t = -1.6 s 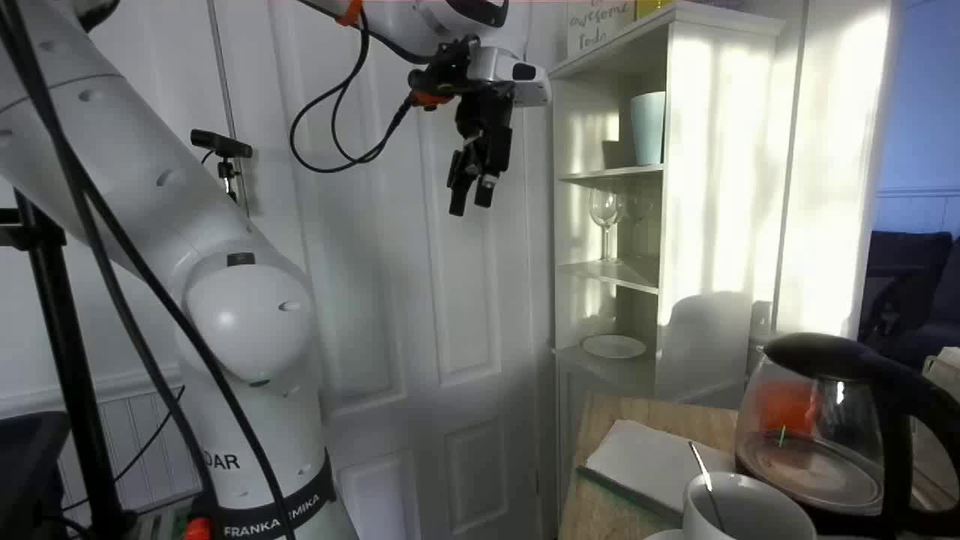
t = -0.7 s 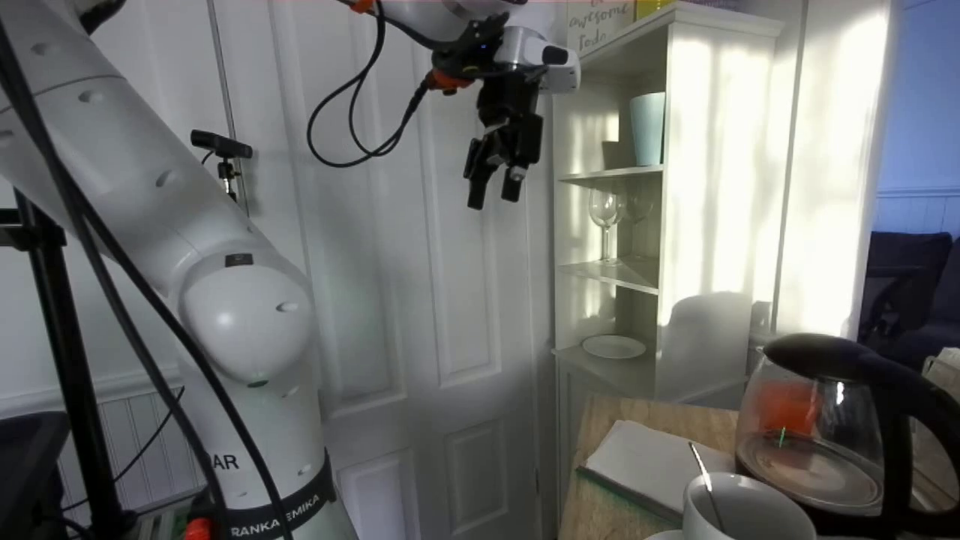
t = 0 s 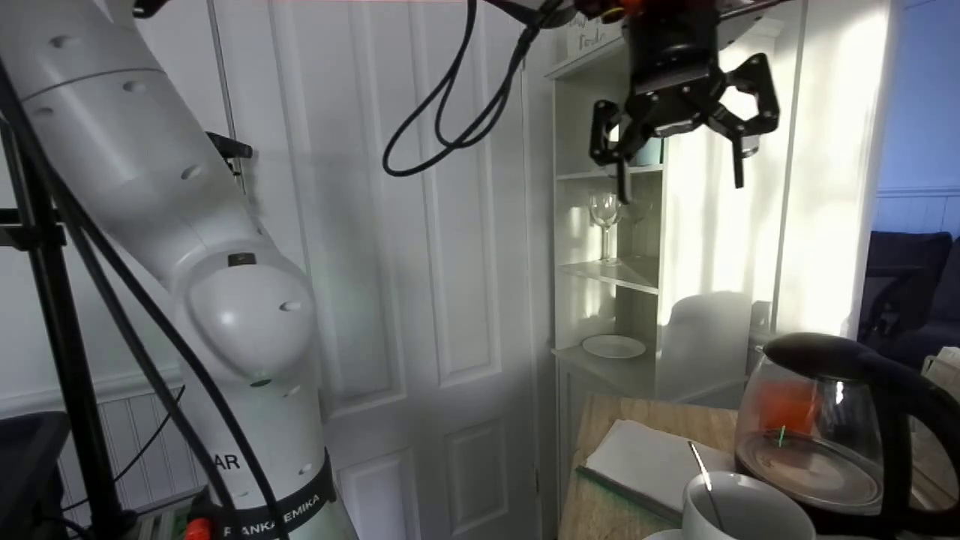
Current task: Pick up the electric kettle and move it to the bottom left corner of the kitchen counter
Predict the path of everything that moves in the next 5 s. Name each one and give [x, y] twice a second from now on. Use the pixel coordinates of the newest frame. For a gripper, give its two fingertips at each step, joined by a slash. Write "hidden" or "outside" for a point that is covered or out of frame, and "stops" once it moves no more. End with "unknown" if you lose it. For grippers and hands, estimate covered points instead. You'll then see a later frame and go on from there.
gripper: [737, 183]/[631, 200] [861, 218]/[753, 232] [859, 263]/[758, 260] [858, 260]/[758, 258] [904, 282]/[816, 287] [916, 336]/[842, 345] [939, 352]/[868, 365] [934, 367]/[869, 381] [937, 390]/[880, 406] [921, 405]/[890, 416] [917, 406]/[893, 414]

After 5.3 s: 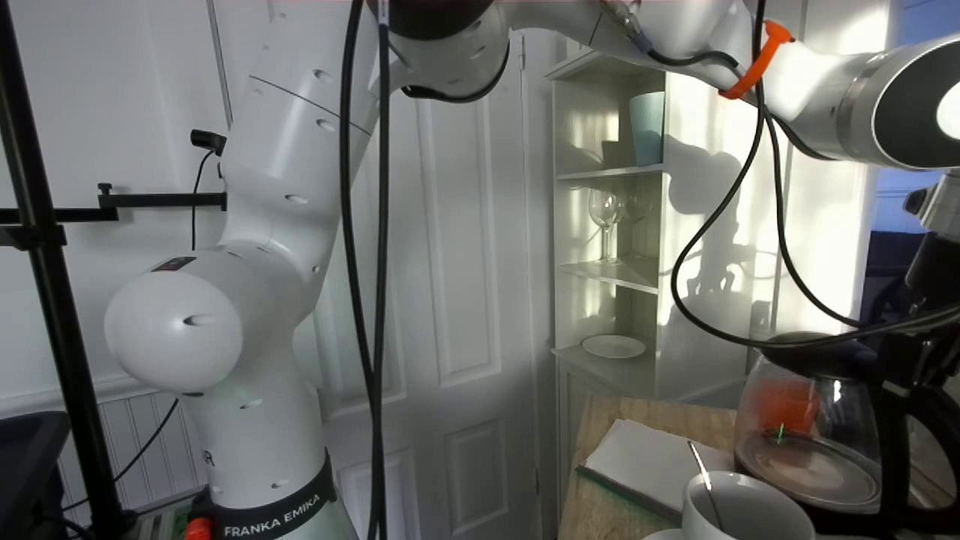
glass kettle with black handle: [840, 435] [826, 436] [825, 429] [780, 394] [735, 358] [693, 326] [689, 336] [689, 352] [690, 363] stops
gripper: [917, 406]/[893, 414] [899, 406]/[876, 413] [899, 393]/[875, 399] [875, 343]/[851, 348] [799, 301]/[777, 305] [739, 298]/[717, 300] [728, 314]/[705, 318] [724, 328]/[700, 333] [727, 344]/[702, 349] stops

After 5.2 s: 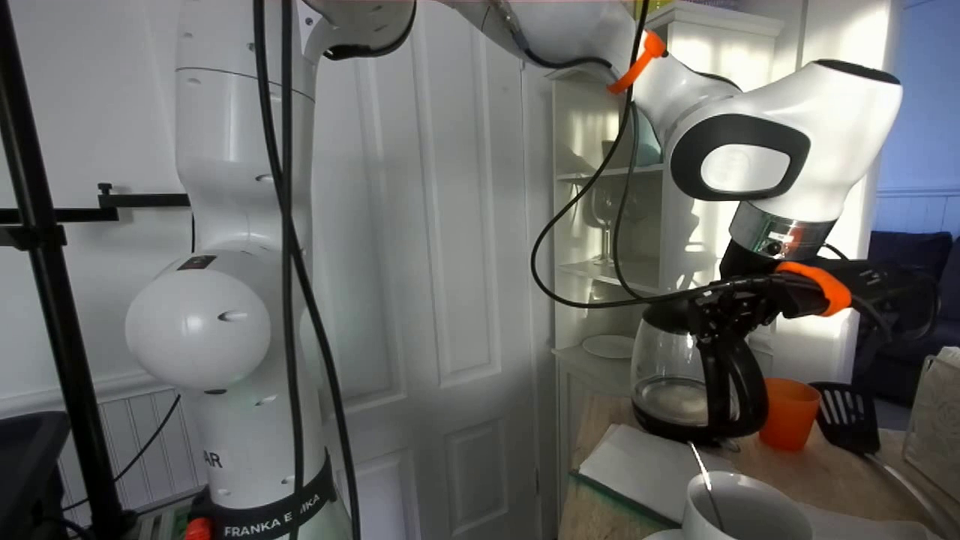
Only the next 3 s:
gripper: [729, 347]/[704, 352] [729, 352]/[704, 356] [726, 351]/[701, 356] [714, 355]/[690, 359] [716, 357]/[692, 361] [735, 347]/[688, 354] [774, 315]/[717, 321]

